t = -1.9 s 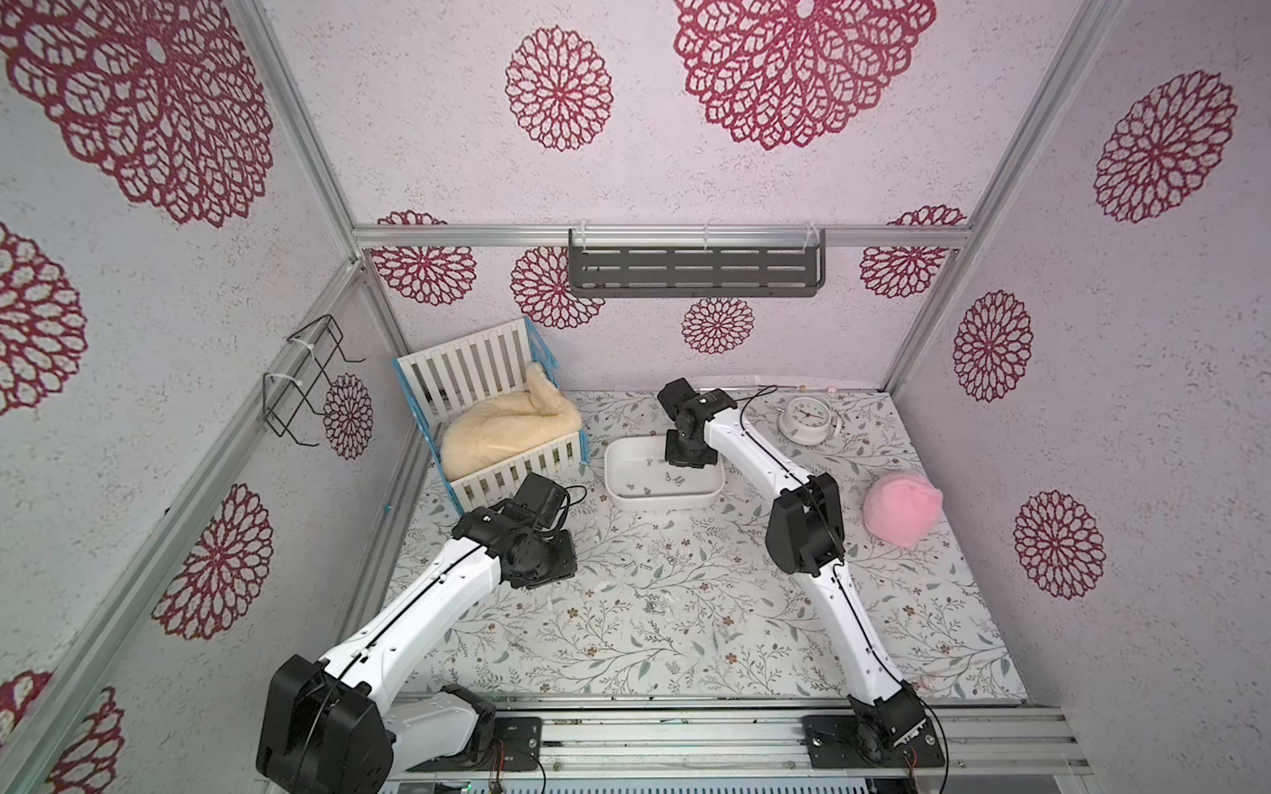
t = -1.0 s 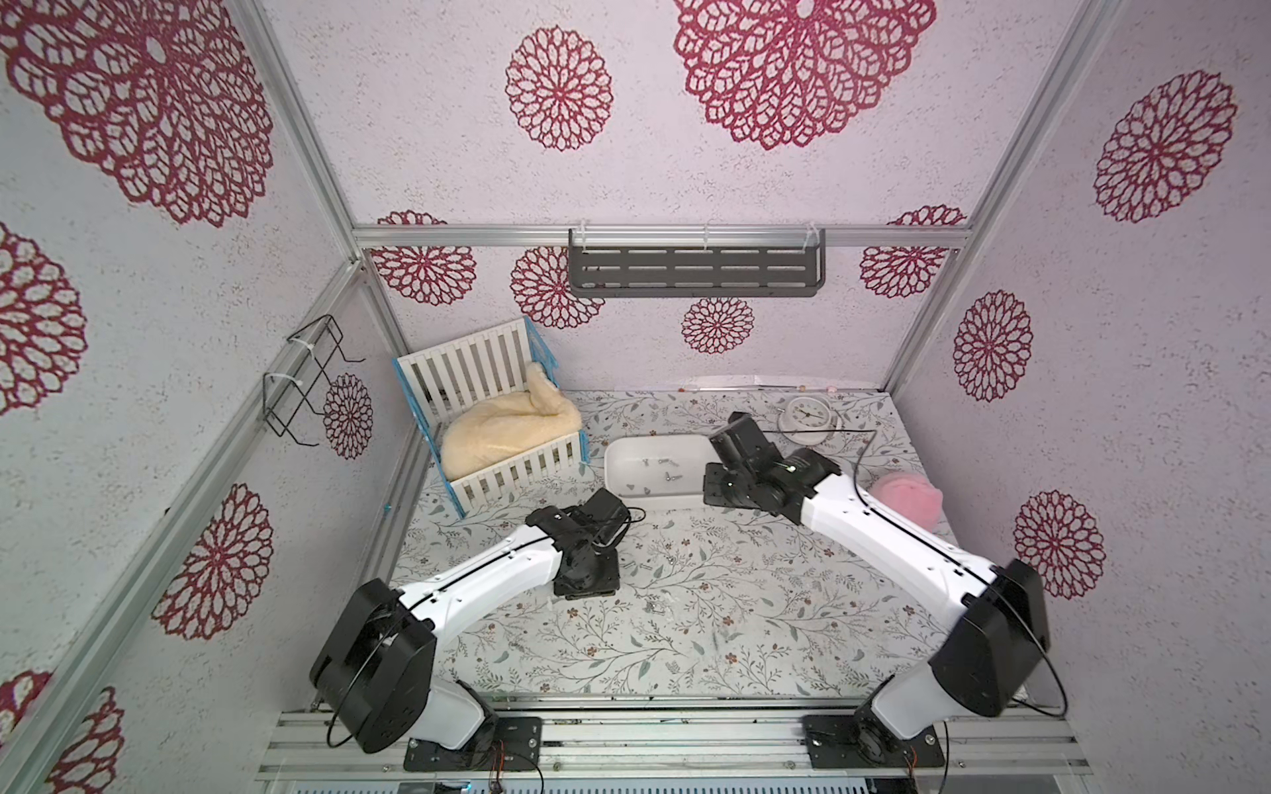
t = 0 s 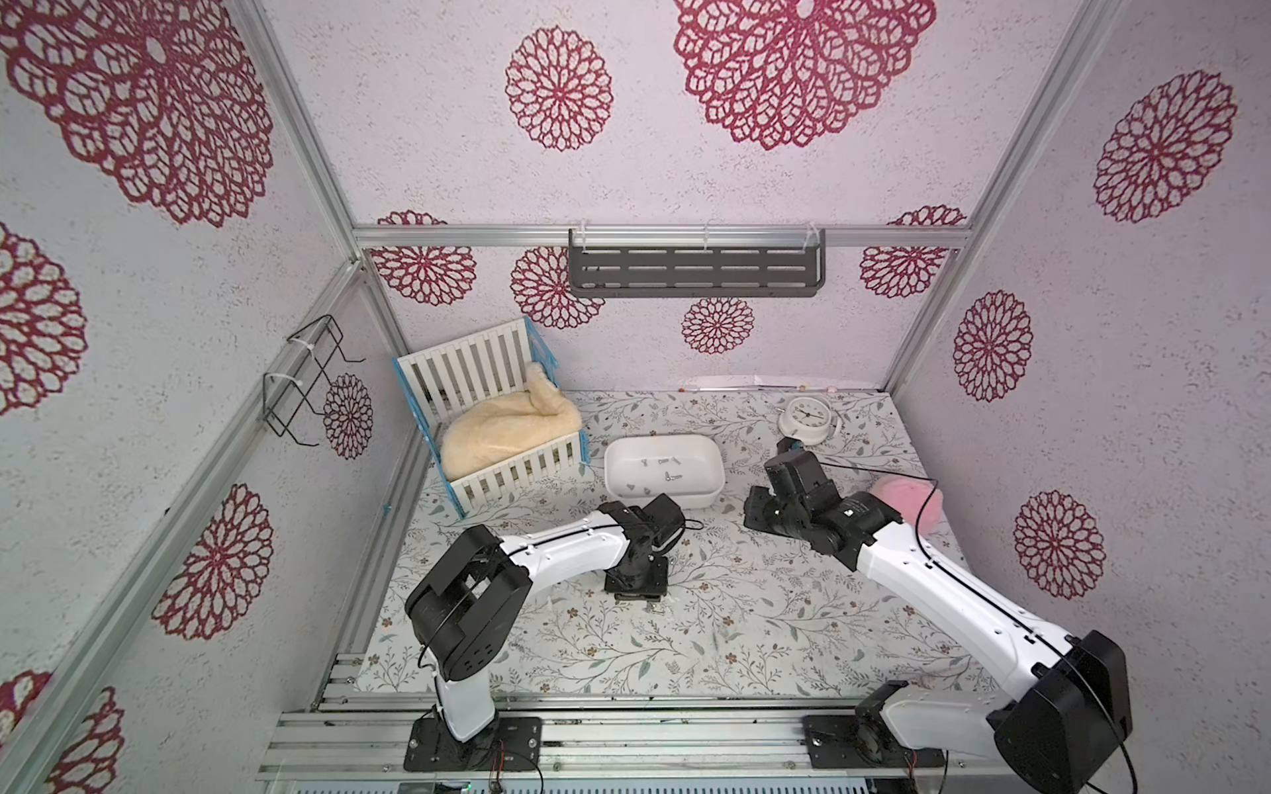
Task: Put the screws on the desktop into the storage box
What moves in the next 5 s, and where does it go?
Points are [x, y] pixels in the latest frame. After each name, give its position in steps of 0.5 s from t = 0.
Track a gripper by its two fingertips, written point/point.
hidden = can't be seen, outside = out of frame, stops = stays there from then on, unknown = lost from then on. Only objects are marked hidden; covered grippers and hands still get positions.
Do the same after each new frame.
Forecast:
small silver screw: [633, 601] hidden hidden hidden hidden hidden hidden hidden hidden hidden [635, 486]
left gripper: [630, 592]/[643, 592] [632, 597]/[645, 598] [633, 601]/[644, 603] [633, 603]/[643, 605] [634, 604]/[639, 605] [624, 605]/[628, 605] [617, 590]/[621, 590] [623, 530]/[627, 530] [628, 491]/[632, 491] [628, 482]/[633, 482] [623, 472]/[635, 472]

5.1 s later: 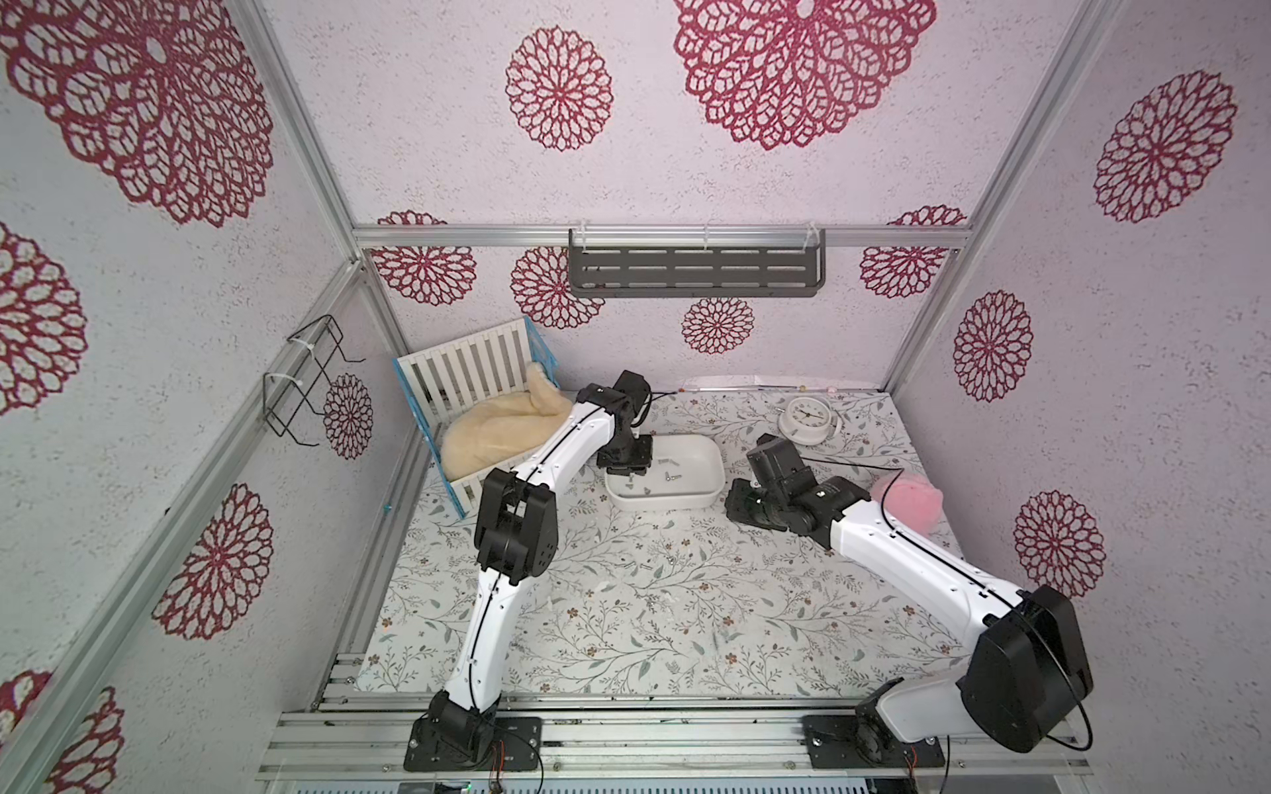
left gripper: [622, 470]/[635, 470] [578, 464]/[592, 464] [546, 530]/[560, 528] [546, 544]/[560, 542] [546, 545]/[560, 543] [544, 548]/[558, 546] stops
right gripper: [743, 520]/[757, 524] [699, 542]/[713, 544] [667, 584]/[681, 584] [657, 588]/[671, 588] [657, 593]/[670, 592] [660, 597]/[670, 595] [658, 598]/[667, 596] [654, 599]/[661, 597] [655, 597]/[659, 597] [680, 569]/[686, 569] [680, 571]/[689, 570]

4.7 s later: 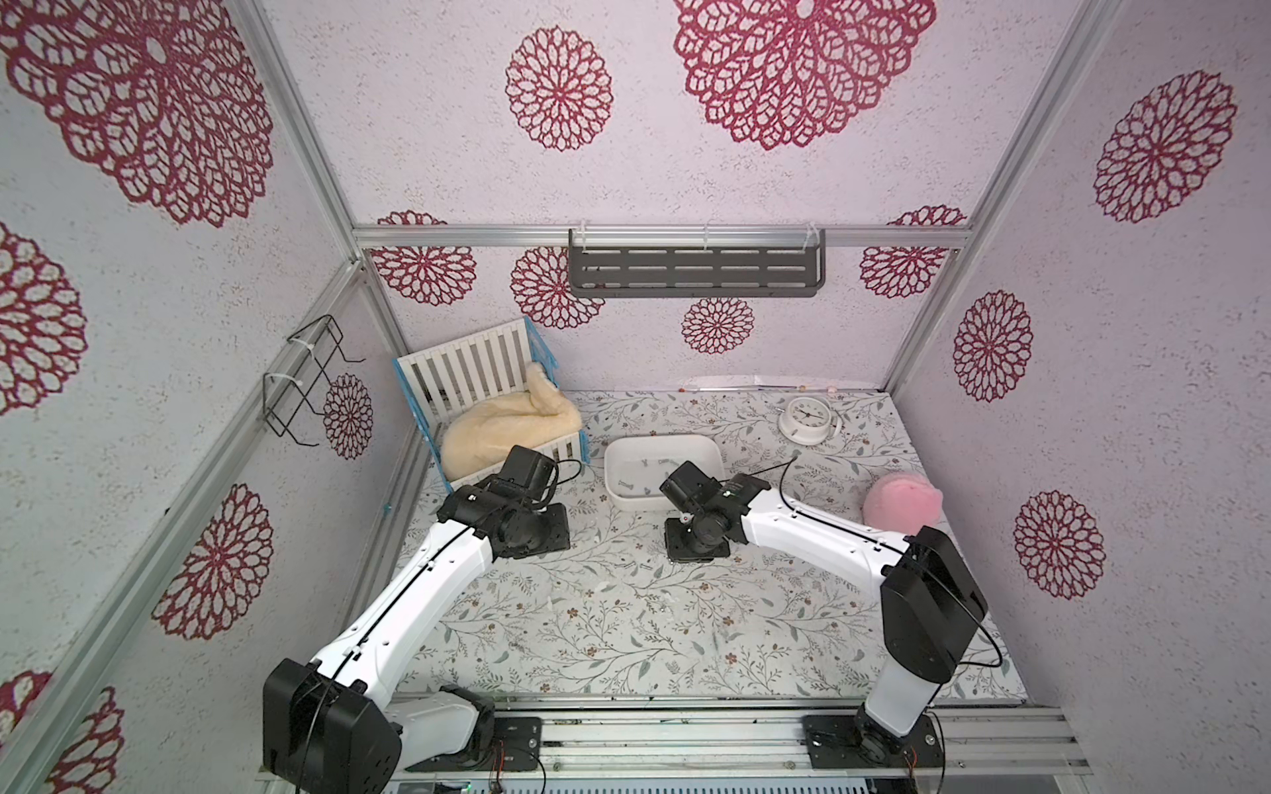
small silver screw: [661, 594] hidden hidden hidden hidden hidden hidden hidden hidden hidden [679, 472]
right gripper: [691, 554]/[699, 554] [672, 582]/[683, 581] [660, 599]/[671, 597] [657, 596]/[666, 594] [658, 594]/[663, 592] [659, 592]/[663, 591] [663, 563]/[666, 563] [672, 497]/[676, 497] [682, 463]/[687, 463] [684, 463]/[694, 463] [691, 462]/[703, 463]

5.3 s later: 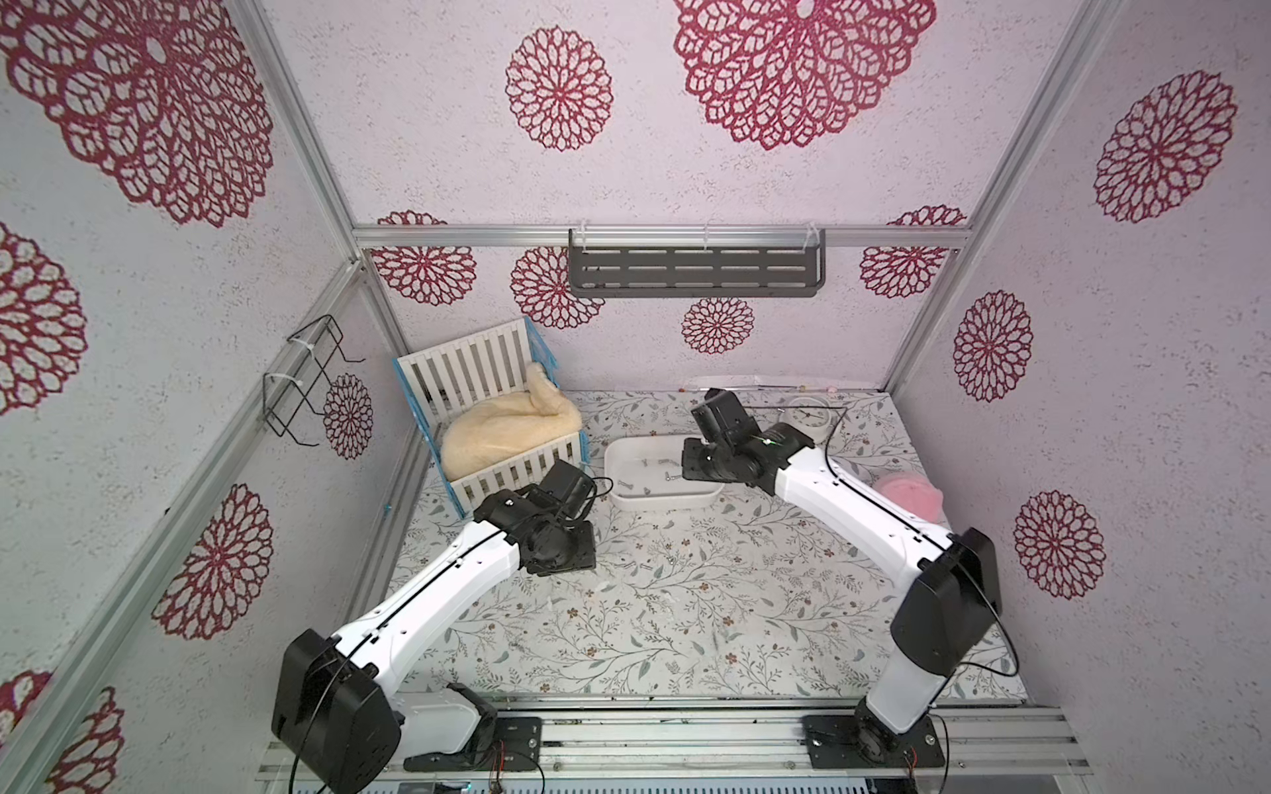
left gripper: [558, 566]/[572, 564] [601, 575]/[615, 575] [621, 588]/[635, 590] [629, 595]/[642, 597] [633, 600]/[645, 602] [638, 605]/[647, 607] [638, 605]/[645, 607] [637, 606]/[642, 607] [633, 604]/[637, 604] [622, 549]/[626, 549] [616, 476]/[620, 476]
right gripper: [701, 474]/[713, 476] [749, 512]/[761, 516] [759, 516]/[771, 520] [761, 518]/[773, 522] [762, 521]/[774, 525] [763, 524]/[775, 528] [763, 524]/[775, 528] [763, 524]/[775, 528] [763, 524]/[775, 528] [762, 526]/[774, 530] [757, 535]/[769, 539]

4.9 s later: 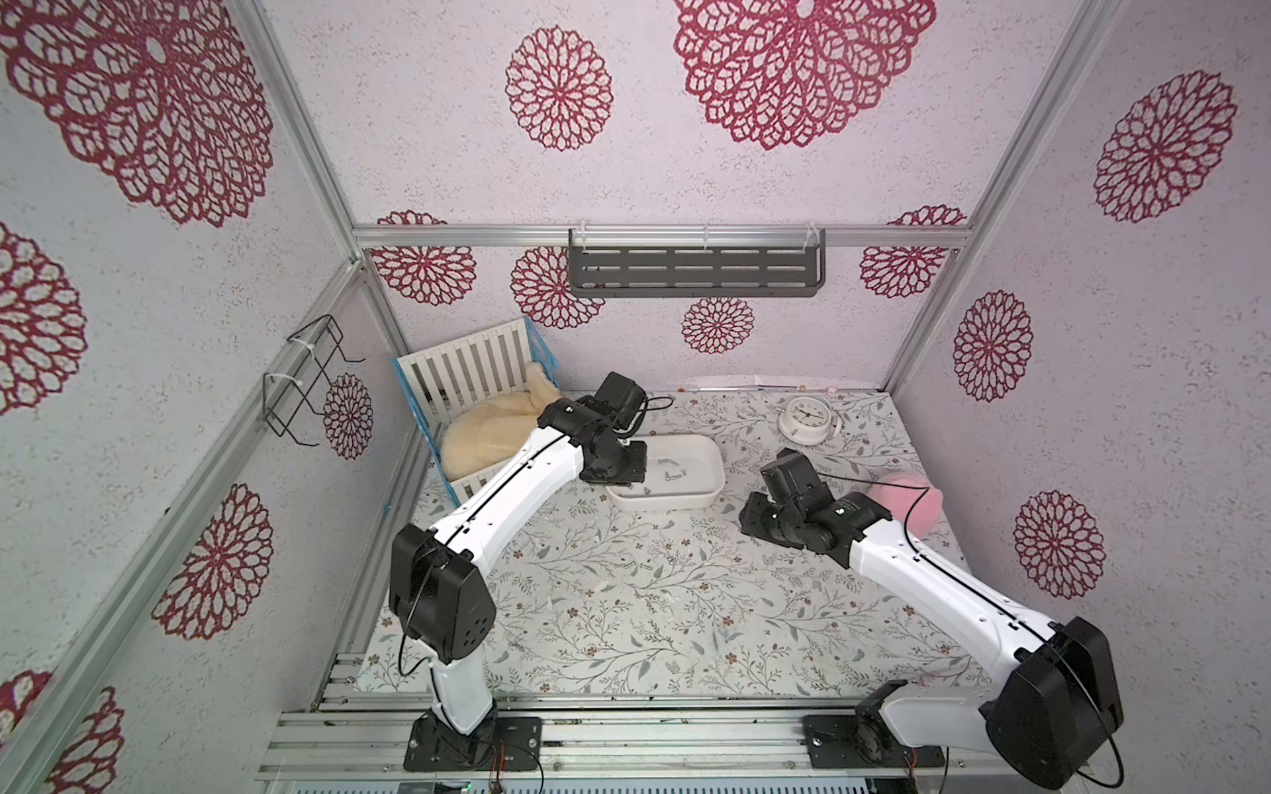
left gripper: [616, 478]/[620, 478] [620, 465]/[624, 465] [624, 471]/[628, 471] [627, 478]/[630, 478] [625, 479]/[634, 479] [615, 457]/[627, 457] [591, 474]/[603, 472] [566, 538]/[578, 536] [566, 558]/[578, 556] stops
right gripper: [759, 534]/[770, 538] [749, 538]/[760, 542] [747, 538]/[758, 542] [744, 539]/[756, 543] [743, 540]/[755, 544] [738, 538]/[750, 542] [722, 542]/[734, 546] [705, 552]/[717, 555] [694, 557]/[706, 559] [682, 555]/[694, 555] [679, 554]/[691, 554]

